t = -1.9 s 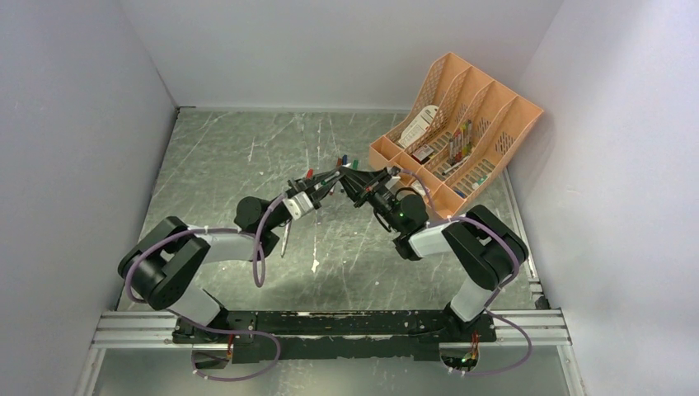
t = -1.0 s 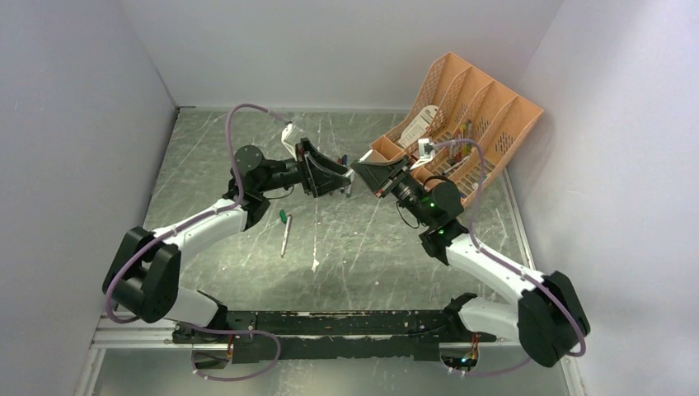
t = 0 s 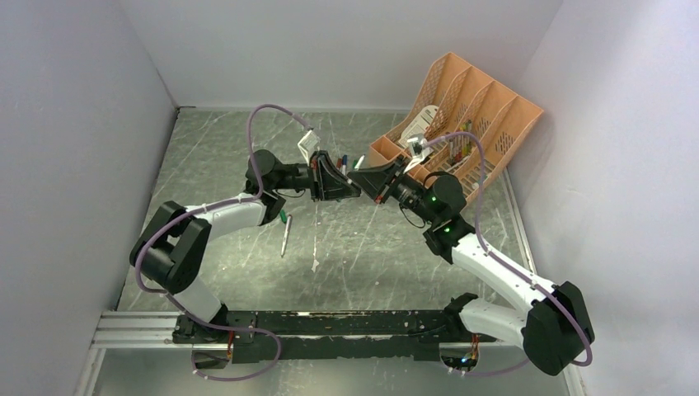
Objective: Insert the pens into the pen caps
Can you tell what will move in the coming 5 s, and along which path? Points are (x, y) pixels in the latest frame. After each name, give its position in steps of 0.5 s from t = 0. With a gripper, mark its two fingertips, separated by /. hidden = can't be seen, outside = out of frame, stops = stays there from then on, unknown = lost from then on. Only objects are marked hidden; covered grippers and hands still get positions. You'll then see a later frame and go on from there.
white pen with red tip: (355, 170) (348, 183) (348, 184) (330, 179) (300, 172) (268, 171) (265, 178) stops
robot's left gripper: (360, 192)/(360, 193) (353, 199)/(353, 199) (354, 199)/(354, 203) (356, 197)/(356, 197) (299, 176)/(300, 176) (277, 172)/(277, 171) (275, 177)/(275, 177) stops
robot's right gripper: (350, 172)/(351, 171) (352, 169)/(363, 162) (351, 170)/(352, 169) (350, 171)/(350, 170) (337, 178)/(343, 177) (313, 174)/(322, 173) (306, 175)/(319, 173) (301, 173)/(316, 171) (295, 170)/(310, 169) (297, 174)/(309, 172) (305, 178)/(311, 177)

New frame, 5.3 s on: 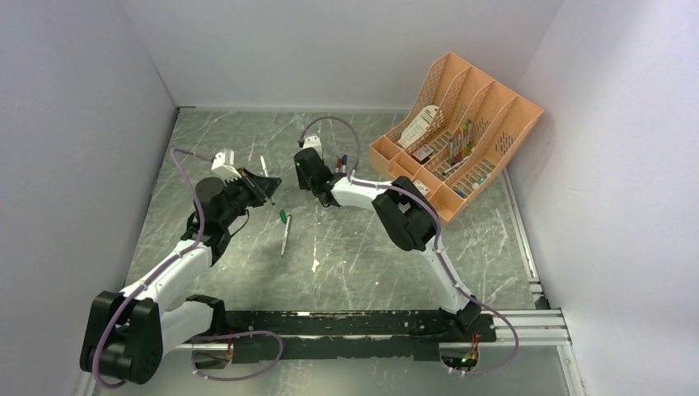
white pen with red tip: (268, 180) (268, 180) (273, 182) (311, 194) (345, 205) (346, 203) (346, 201) (347, 198) (349, 192) (353, 189) (359, 191)
red pen cap: hidden hidden hidden (344, 161) (344, 158) (344, 159) (345, 160) (347, 162) (350, 162) (357, 165) (366, 170)
robot's left gripper: (276, 179)/(277, 179) (277, 180)/(278, 180) (282, 181)/(283, 181) (331, 198)/(331, 198) (359, 211)/(359, 211) (360, 206)/(360, 206) (360, 205)/(360, 206) (360, 202)/(360, 203) (363, 194)/(363, 194) (368, 193)/(368, 193) (371, 199)/(371, 199)
robot's right gripper: (303, 177)/(313, 175) (306, 173)/(312, 172) (319, 181)/(321, 181) (349, 161)/(350, 161) (347, 160)/(347, 159) (347, 160)/(347, 160) (348, 159)/(348, 159) (348, 163)/(348, 163) (350, 164)/(350, 163) (355, 166)/(356, 163) (362, 178)/(365, 167)

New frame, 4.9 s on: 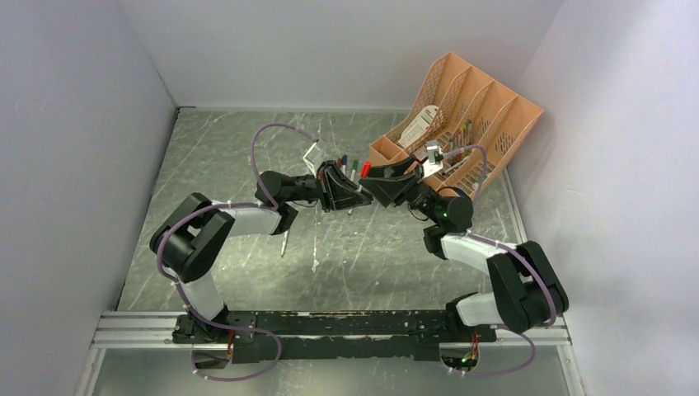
white pen with red tip: (358, 191) (360, 188) (362, 187) (364, 184) (367, 179) (365, 174) (363, 172) (355, 176) (344, 164) (333, 171) hidden
red pen cap: (366, 170) (367, 171) (366, 175) (368, 172) (372, 167) (372, 162) (369, 159) (361, 162) (350, 143) (337, 151) hidden
robot's left gripper: (371, 198)/(371, 199) (371, 199)/(371, 200) (371, 197)/(371, 198) (372, 196)/(372, 197) (377, 188)/(376, 189) (373, 187)/(373, 187) (372, 185)/(371, 185) (364, 192)/(364, 193) (349, 165)/(350, 165) (332, 177)/(333, 177) (325, 173)/(334, 175)
robot's right gripper: (361, 177)/(363, 168) (364, 173)/(372, 158) (362, 168)/(367, 160) (364, 168)/(365, 166) (370, 163)/(371, 161) (366, 160)/(367, 158) (364, 156)/(365, 155) (352, 185)/(359, 177) (371, 192)/(382, 187) (368, 198)/(380, 194) (367, 201)/(379, 197)

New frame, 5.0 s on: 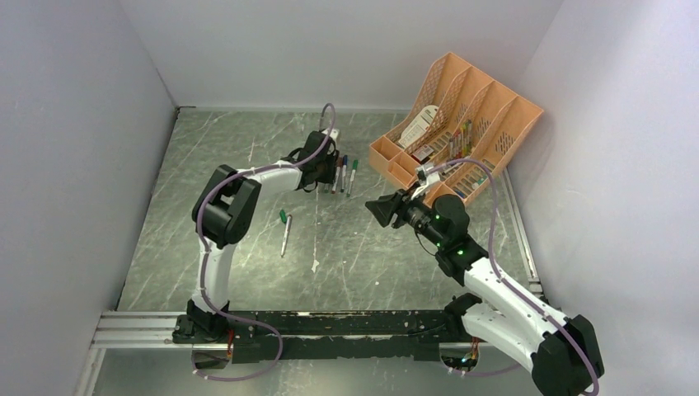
white pen with green tip: (286, 235) (286, 235) (286, 235) (288, 233) (329, 227) (336, 226) (335, 220) (332, 214) (334, 219) (333, 227) (344, 225)
robot's left gripper: (324, 173)/(334, 175) (299, 197)/(312, 200) (281, 233)/(293, 235) (290, 236)/(290, 236) (328, 230)/(329, 230) (332, 221)/(345, 220) (292, 188)/(306, 187) (298, 191)/(312, 191) (317, 188)/(330, 193) (342, 195)/(344, 206) (343, 204)/(340, 216)
robot's right gripper: (367, 202)/(378, 197) (357, 209)/(368, 205) (356, 210)/(366, 206) (356, 210)/(367, 205) (362, 213)/(374, 209) (357, 232)/(372, 228) (339, 236)/(353, 230) (337, 235)/(343, 232) (344, 232)/(345, 231) (340, 233)/(342, 231) (349, 227)/(350, 226)

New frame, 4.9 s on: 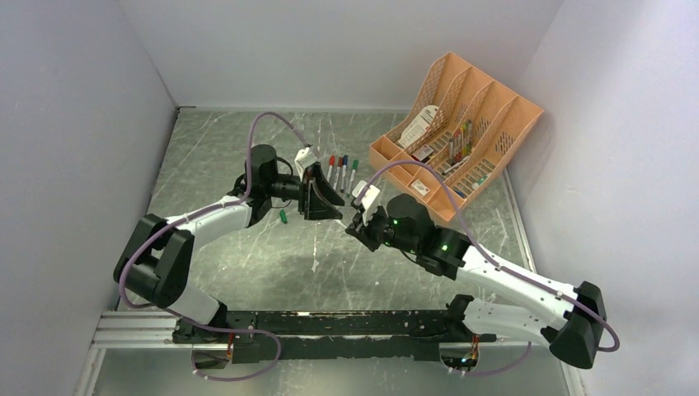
white pen with green tip: (343, 225) (346, 224) (347, 223) (351, 207) (354, 188) (356, 183) (356, 182) (362, 186) (359, 187) (335, 167) (246, 170)
robot's left gripper: (343, 202)/(341, 215) (343, 208)/(339, 218) (341, 217)/(341, 218) (345, 203)/(345, 204) (347, 183)/(348, 184) (353, 186)/(354, 187) (355, 180)/(358, 186) (362, 173)/(366, 192) (368, 192)/(368, 200) (343, 169)/(343, 170) (253, 169)/(253, 169)
robot's right gripper: (347, 228)/(348, 226) (353, 228)/(354, 227) (357, 227)/(358, 225) (366, 202)/(394, 193) (383, 173)/(394, 178) (377, 164)/(381, 171) (373, 161)/(374, 161) (366, 163)/(367, 162) (358, 170)/(359, 169) (355, 174)/(369, 163) (297, 214)/(305, 210)

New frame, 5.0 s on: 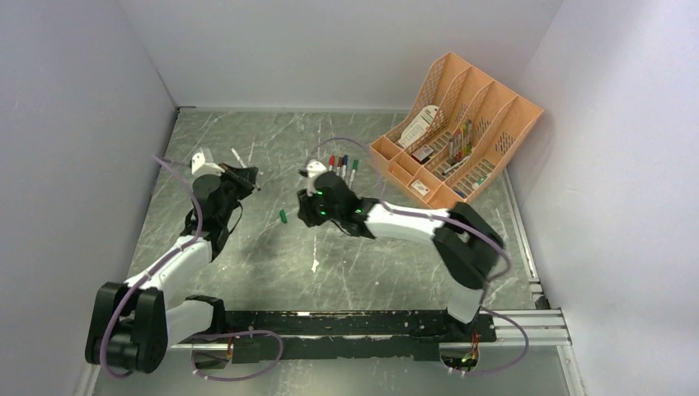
white pen with green tip: (246, 170) (237, 177) (247, 178) (270, 178) (301, 185) (333, 192) (353, 197) stops
green pen cap: (283, 217) hidden hidden hidden hidden hidden (358, 155) (358, 157) stops
robot's left gripper: (253, 169)/(253, 168) (243, 177)/(243, 176) (244, 177)/(244, 177) (279, 179)/(279, 179) (348, 195)/(348, 195) (364, 203)/(364, 203) stops
robot's right gripper: (299, 214)/(306, 210) (279, 222)/(288, 216) (280, 215)/(284, 212) (315, 200)/(316, 199) (357, 154)/(358, 154) (356, 153)/(357, 153) (360, 153)/(361, 152) (359, 156)/(359, 156) (359, 156)/(360, 156) (361, 159)/(361, 159) (360, 162)/(360, 162)

